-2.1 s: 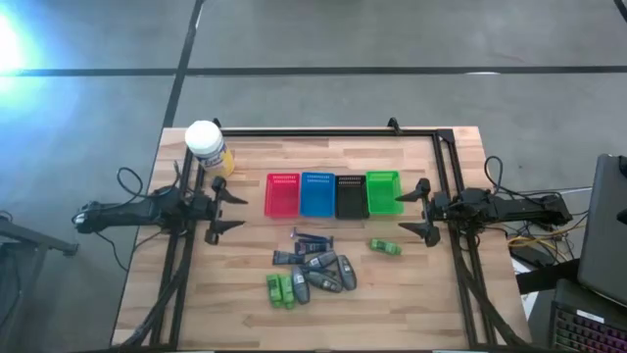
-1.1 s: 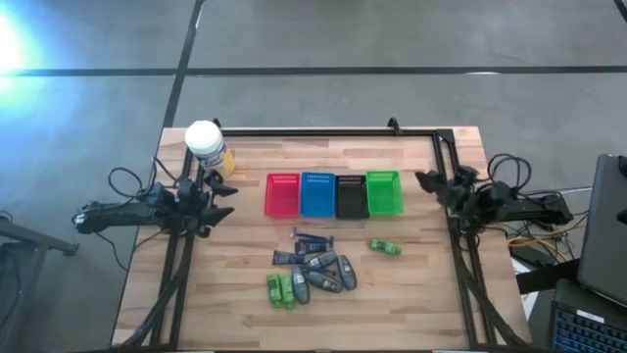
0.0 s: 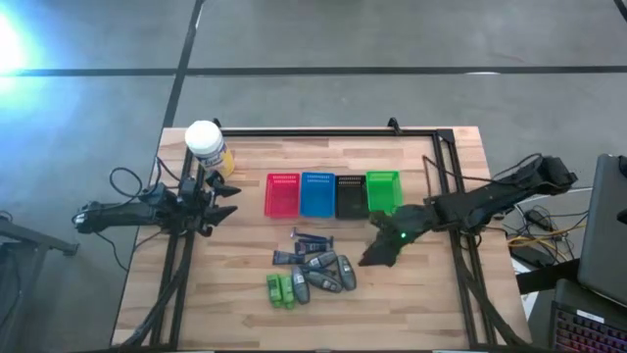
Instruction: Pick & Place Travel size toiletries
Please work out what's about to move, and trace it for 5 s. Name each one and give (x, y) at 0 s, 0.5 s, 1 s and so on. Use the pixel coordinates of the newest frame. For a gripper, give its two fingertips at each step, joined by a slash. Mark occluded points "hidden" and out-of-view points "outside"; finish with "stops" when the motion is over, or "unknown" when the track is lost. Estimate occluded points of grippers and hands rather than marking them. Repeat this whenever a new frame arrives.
green tube: (385, 247) (385, 247) hidden hidden hidden hidden (385, 254) (384, 254) (383, 254) (376, 242) (350, 198)
robot's right gripper: (358, 265)/(363, 256) (379, 259)/(388, 242) (382, 261)/(386, 241) (382, 259)/(386, 238) (381, 259)/(385, 243) (362, 241)/(364, 237) (378, 256)/(385, 247) (372, 258)/(385, 244) (372, 252)/(379, 244) (361, 250)/(366, 245) (340, 190)/(347, 188)

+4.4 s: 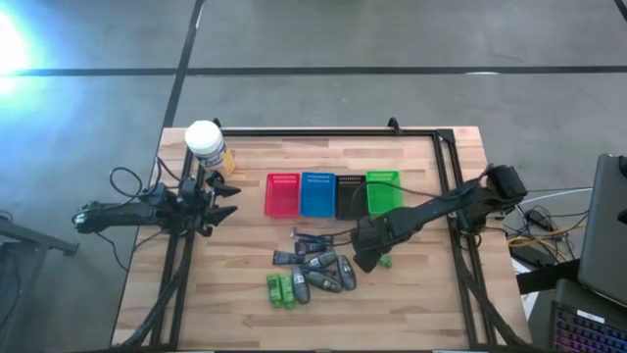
green tube: (382, 253) (351, 197) (345, 200) hidden (346, 201) stops
gray bottle: (347, 273) (347, 273) (347, 273) (347, 273) (347, 273) (347, 273) (347, 273) (348, 272) (349, 271) (353, 269) (371, 223)
robot's right gripper: (368, 253)/(373, 248) (342, 191)/(348, 189) (337, 192)/(349, 189) (349, 238)/(360, 226) (346, 264)/(362, 253) (339, 277)/(359, 268) (337, 281)/(358, 271) (340, 285)/(361, 273) (344, 283)/(362, 272) (348, 278)/(359, 269) (369, 246)/(381, 241)

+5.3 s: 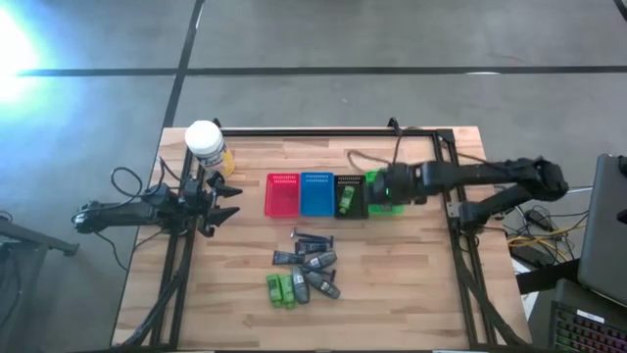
robot's right gripper: (376, 199)/(387, 199) (377, 194)/(392, 194) (361, 205)/(378, 200) (339, 264)/(341, 246) (325, 270)/(322, 253) (330, 271)/(325, 257) (334, 271)/(330, 257) (335, 273)/(332, 260) (351, 256)/(355, 244) (390, 219)/(402, 218) (388, 194)/(399, 194)

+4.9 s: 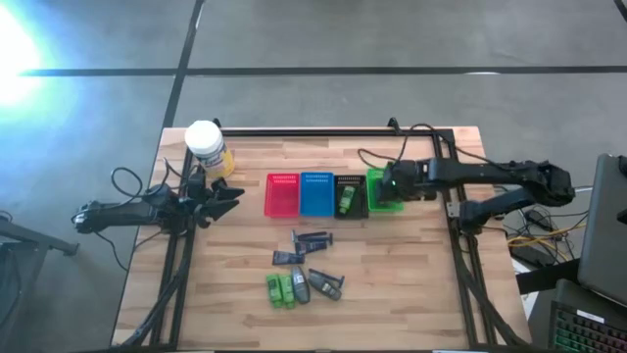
robot's right gripper: (387, 195)/(399, 195) (388, 197)/(399, 194) (385, 196)/(396, 193) (384, 198)/(398, 194) (382, 200)/(399, 195) (351, 244)/(361, 233) (323, 293)/(328, 274) (314, 295)/(322, 273) (316, 301)/(322, 282) (317, 299)/(322, 284) (328, 286)/(335, 274)

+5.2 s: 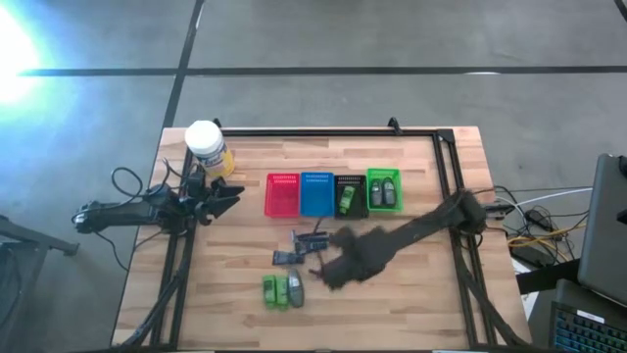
robot's left gripper: (244, 190)/(240, 198) (244, 190)/(240, 198) (244, 190)/(240, 198) (244, 190)/(240, 198) (244, 191)/(239, 198) (245, 194)/(239, 196) (248, 216)/(243, 219) (250, 228)/(247, 240) (278, 255)/(270, 272) (307, 275)/(294, 288) (307, 281)/(295, 289)
robot's right gripper: (349, 257)/(360, 249) (375, 190)/(388, 188) (380, 190)/(395, 188) (354, 201)/(374, 195) (311, 261)/(331, 253) (292, 283)/(311, 275) (295, 285)/(315, 274) (324, 270)/(343, 259) (354, 233)/(372, 223) (371, 230)/(385, 222) (372, 236)/(388, 226)

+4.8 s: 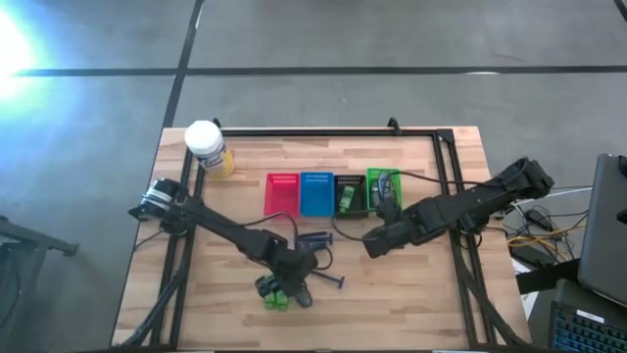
gray bottle: (300, 290) (299, 293) (300, 297) (303, 296) (305, 298) (309, 294) (312, 289) (329, 284) (338, 282) (346, 279) (346, 278)
robot's left gripper: (306, 281)/(293, 290) (305, 282)/(294, 292) (305, 285)/(294, 298) (312, 286)/(299, 300) (310, 292)/(301, 301) (312, 285)/(304, 295) (316, 280)/(308, 291) (331, 274)/(323, 285) (338, 265)/(331, 277) (342, 262)/(336, 274) (342, 261)/(335, 273)
robot's right gripper: (373, 235)/(387, 227) (371, 237)/(388, 226) (363, 240)/(382, 230) (362, 249)/(380, 238) (354, 277)/(370, 266) (361, 299)/(379, 289) (348, 304)/(363, 301) (343, 302)/(357, 299) (334, 287)/(347, 284) (331, 280)/(344, 277) (333, 278)/(342, 277)

